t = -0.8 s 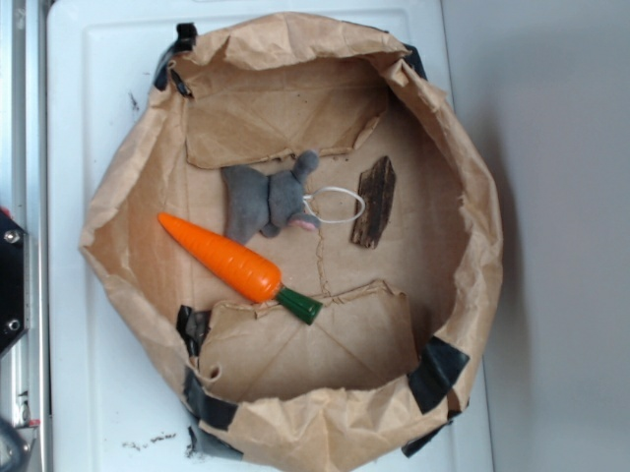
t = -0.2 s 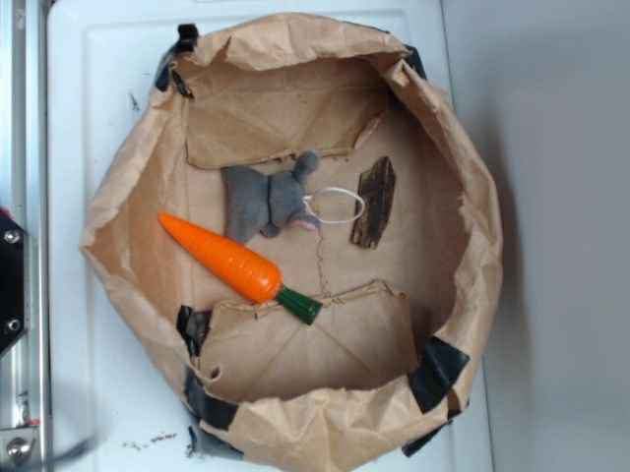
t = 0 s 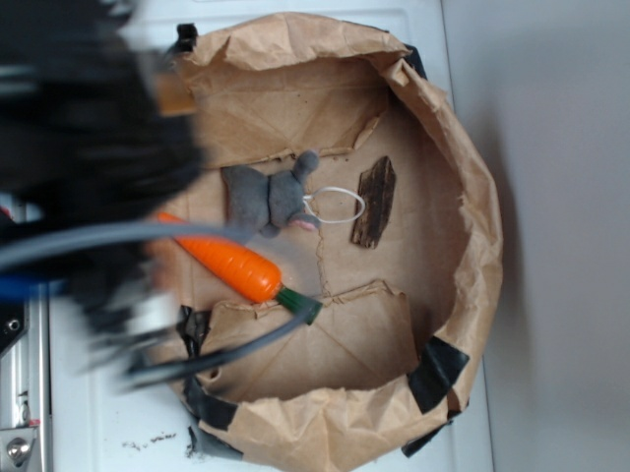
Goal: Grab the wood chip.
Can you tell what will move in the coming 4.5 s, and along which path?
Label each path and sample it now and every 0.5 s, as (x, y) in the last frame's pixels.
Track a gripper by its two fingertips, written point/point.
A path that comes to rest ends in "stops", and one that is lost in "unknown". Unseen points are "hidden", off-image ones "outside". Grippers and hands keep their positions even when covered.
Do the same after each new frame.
brown wood chip: (374, 202) (374, 202) (374, 202) (374, 202) (374, 202) (372, 207) (370, 212) hidden hidden (276, 203)
gray plush animal: (270, 199) hidden hidden hidden (270, 199) (270, 199) (270, 199) hidden hidden (281, 110)
black robot gripper: (153, 241)/(157, 143) (214, 244)/(222, 152) (270, 241)/(275, 156) (317, 229)/(310, 152) (364, 216)/(345, 147) (369, 229)/(354, 155) (363, 237)/(359, 170) (338, 234)/(336, 177) (302, 234)/(298, 178) (273, 234)/(267, 179)

